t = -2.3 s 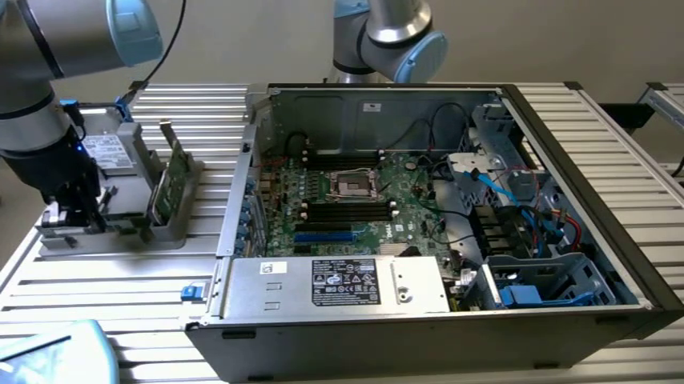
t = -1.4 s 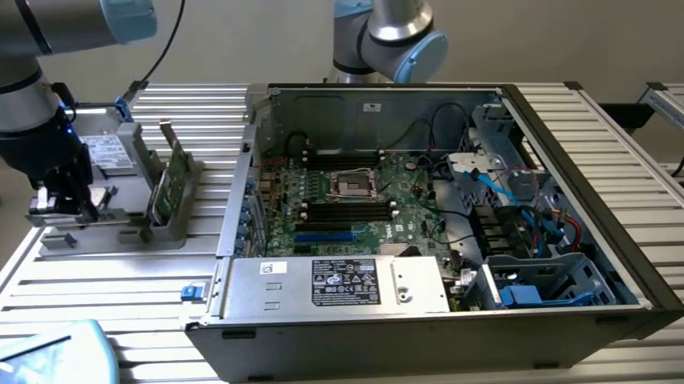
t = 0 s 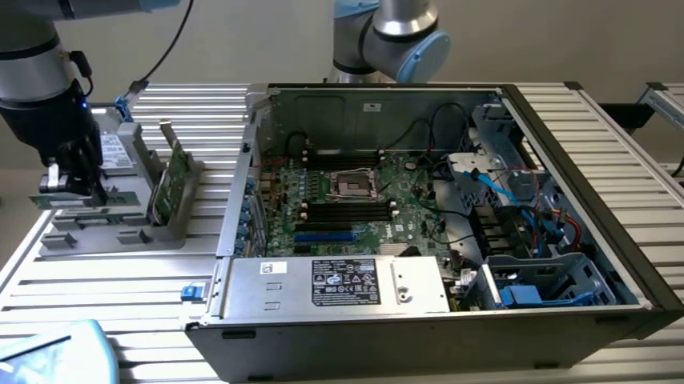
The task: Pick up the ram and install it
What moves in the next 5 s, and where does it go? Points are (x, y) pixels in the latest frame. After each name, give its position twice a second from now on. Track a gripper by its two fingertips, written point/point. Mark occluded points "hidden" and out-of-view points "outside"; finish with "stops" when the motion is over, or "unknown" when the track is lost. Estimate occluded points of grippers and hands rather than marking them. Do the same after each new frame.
green RAM stick: (85, 201) (89, 193) (93, 187) (97, 183) (102, 180) (110, 174) (123, 169) (134, 163) (143, 156) (153, 148) (166, 142)
gripper: (97, 200)/(97, 203) (102, 194)/(102, 197) (106, 186)/(105, 189) (112, 184)/(112, 186) (118, 180)/(117, 183) (124, 175)/(123, 177) (135, 170)/(135, 172) (150, 165)/(149, 167) (155, 156)/(155, 158) (166, 149)/(166, 151) (182, 143)/(181, 145)

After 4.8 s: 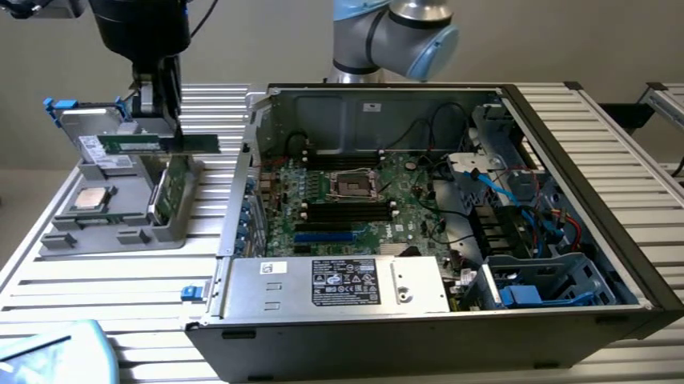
green RAM stick: (158, 144) (177, 140) (195, 136) (214, 135) (234, 134) (254, 133) (273, 132) (290, 131) (302, 130) (309, 129) (319, 129)
gripper: (175, 145)/(174, 147) (193, 141)/(192, 143) (210, 137)/(210, 139) (229, 135)/(229, 137) (248, 134)/(249, 136) (267, 134)/(268, 136) (287, 133)/(287, 135) (304, 132)/(305, 134) (314, 131)/(315, 133) (321, 131)/(321, 133) (331, 131)/(331, 133)

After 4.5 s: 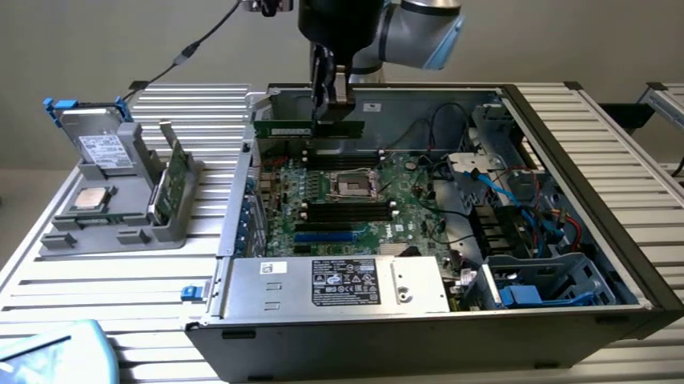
green RAM stick: (309, 129) (319, 129) (326, 130) (329, 132) (334, 135) (340, 136) (346, 138) (348, 139) (350, 142) (351, 146) (354, 150)
gripper: (321, 131)/(321, 133) (331, 131)/(331, 133) (338, 131)/(339, 134) (340, 134)/(341, 136) (344, 136)/(344, 139) (352, 137)/(352, 139) (357, 138)/(358, 140) (358, 140)/(359, 142) (360, 142)/(360, 145) (361, 147)/(362, 149) (363, 152)/(363, 154)

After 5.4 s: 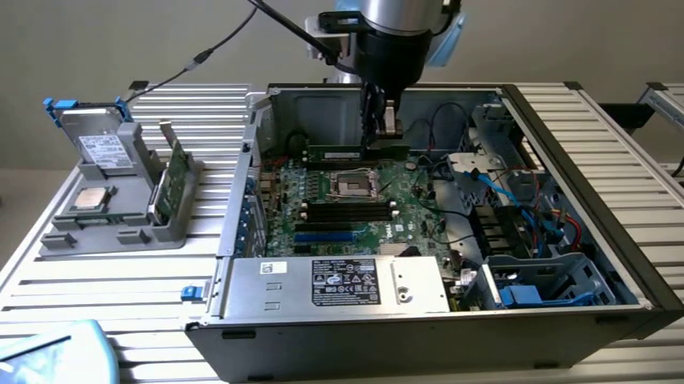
green RAM stick: (357, 154) (361, 155) (361, 155) (361, 155) (361, 156) (359, 159) (357, 163) (356, 167) (352, 172) (349, 177) (348, 179)
gripper: (368, 154)/(369, 156) (371, 155)/(371, 157) (371, 155)/(371, 157) (371, 155)/(371, 157) (371, 156)/(371, 159) (370, 160)/(370, 162) (368, 164)/(369, 166) (366, 168)/(366, 170) (359, 173)/(360, 175) (358, 177)/(358, 179) (357, 178)/(358, 180)

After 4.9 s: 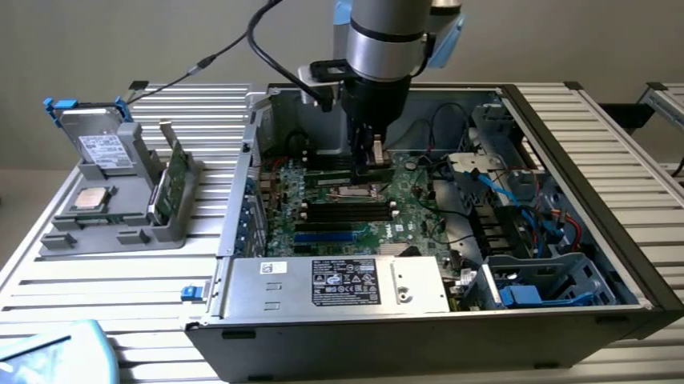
green RAM stick: (348, 179) (348, 180) (348, 182) (348, 185) (349, 188) (351, 192) (351, 195) (350, 197) stops
gripper: (357, 178)/(358, 181) (357, 178)/(358, 180) (357, 181)/(357, 183) (357, 185)/(357, 187) (357, 188)/(358, 190) (359, 191)/(359, 193) (358, 195)/(359, 196) (358, 197)/(358, 199) stops

